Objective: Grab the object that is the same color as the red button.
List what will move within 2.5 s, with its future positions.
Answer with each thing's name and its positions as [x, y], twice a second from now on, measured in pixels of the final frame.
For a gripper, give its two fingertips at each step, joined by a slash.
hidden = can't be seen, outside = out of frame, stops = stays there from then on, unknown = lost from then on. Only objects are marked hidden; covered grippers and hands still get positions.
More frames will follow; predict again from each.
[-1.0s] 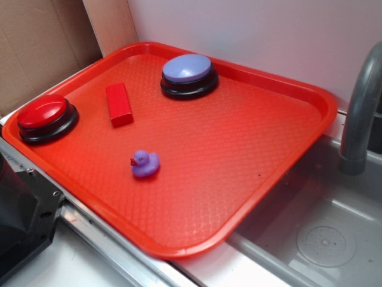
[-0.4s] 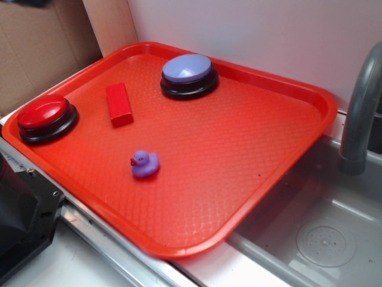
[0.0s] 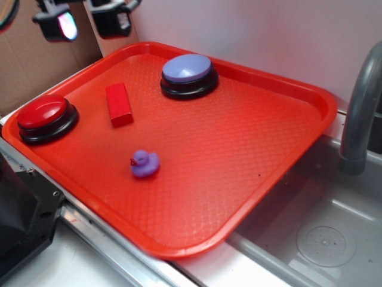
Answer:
red rectangular block: [119, 105] [119, 105] [119, 105] [118, 105] [113, 108] [94, 56]
robot's right gripper: [68, 47]/[111, 43] [67, 89]/[110, 78] [86, 105]/[127, 95] [102, 121]/[142, 113] [108, 120]/[139, 114] [79, 57]/[106, 57]

